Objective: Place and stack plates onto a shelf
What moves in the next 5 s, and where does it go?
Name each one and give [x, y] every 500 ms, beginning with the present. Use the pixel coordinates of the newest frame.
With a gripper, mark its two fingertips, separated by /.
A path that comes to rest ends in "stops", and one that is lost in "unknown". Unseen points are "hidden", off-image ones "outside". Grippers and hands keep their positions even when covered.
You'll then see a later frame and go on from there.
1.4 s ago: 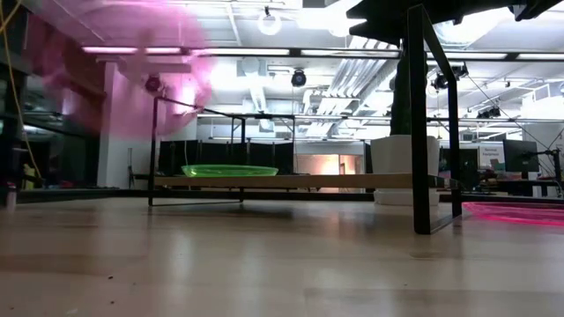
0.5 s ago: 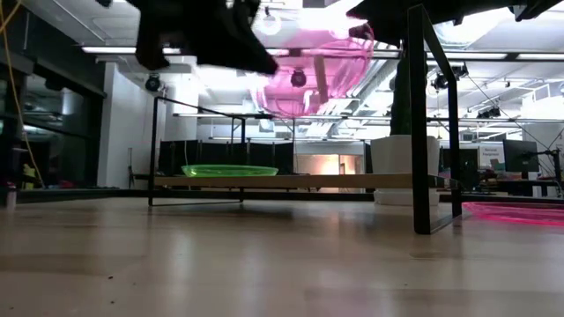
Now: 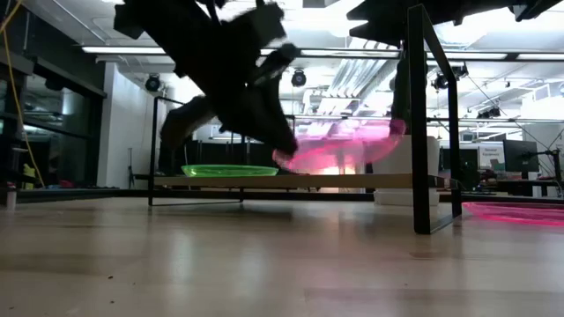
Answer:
translucent pink plate: [339, 146] [339, 155] [339, 163] [339, 168] stops
robot's left gripper: [293, 147]/[293, 147] [291, 160]/[290, 161] [296, 155]/[288, 164] [247, 65]/[242, 69] outside outside outside outside outside outside outside
robot's right gripper: [348, 18]/[351, 32] [348, 18]/[350, 32] [348, 17]/[350, 31] [348, 21]/[351, 35] [348, 21]/[351, 35] [348, 21]/[351, 35] [348, 21]/[351, 35] [348, 23]/[351, 36] [360, 17]/[370, 27] [435, 47]/[449, 50] outside

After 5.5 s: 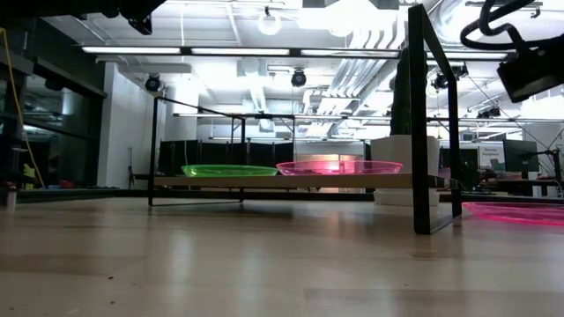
translucent pink plate: [525, 212] [525, 212] [525, 212] [533, 209] [544, 202] [538, 211] [538, 211] [538, 211] [540, 211] [545, 208] [545, 198]

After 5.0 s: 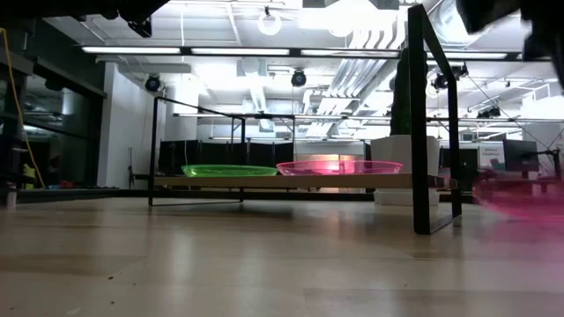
translucent pink plate: [545, 197] [522, 214] [518, 216] [517, 216] [521, 216] [522, 213] [526, 174] [536, 97] [546, 26] hidden hidden
robot's right gripper: outside [540, 40]/[540, 40] outside outside outside outside outside outside outside outside outside

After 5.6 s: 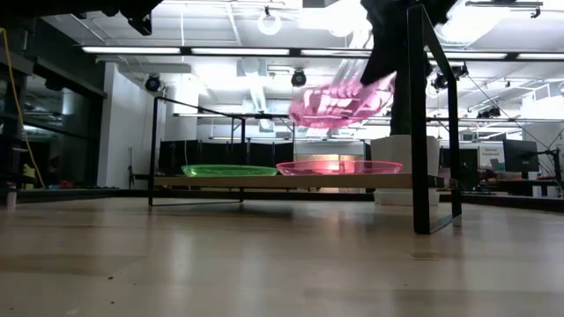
translucent pink plate: [342, 102] [342, 140] [342, 146] [340, 141] [338, 140] [336, 142] [334, 164] stops
robot's right gripper: [364, 82]/[364, 82] [356, 119]/[356, 119] [354, 126]/[354, 126] [348, 118]/[348, 118] [348, 117]/[348, 117] [345, 113]/[345, 113] [343, 109]/[348, 118] [338, 102]/[341, 113] [331, 144]/[331, 144] [341, 171]/[341, 171] [351, 175]/[351, 175]

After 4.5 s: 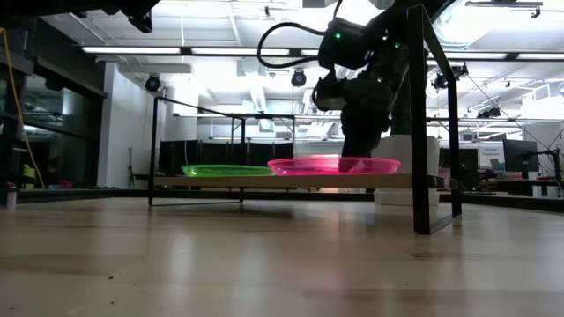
robot's left gripper: outside outside outside outside outside outside outside outside [180, 1]/outside outside outside
robot's right gripper: [343, 172]/[343, 172] [351, 174]/[351, 174] [364, 87]/[364, 87] [368, 21]/[368, 21] [365, 14]/[365, 14] [365, 7]/[365, 7] [365, 7]/[365, 7] [364, 7]/[364, 7] [364, 7]/[364, 7] [365, 11]/[365, 11] [365, 13]/[365, 13]

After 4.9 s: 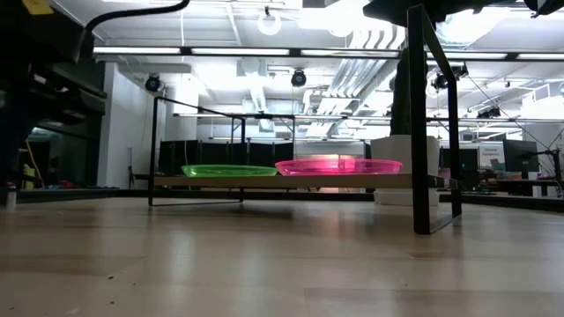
translucent pink plate: hidden hidden hidden hidden hidden [189, 49] [217, 68] [262, 98] [308, 129] [329, 149] [335, 164]
robot's left gripper: [2, 170]/outside outside outside outside outside [93, 51]/[93, 51] [249, 66]/[249, 66] [289, 103]/[289, 103] [297, 121]/[297, 121] [298, 120]/[299, 118] [290, 95]/[292, 89]

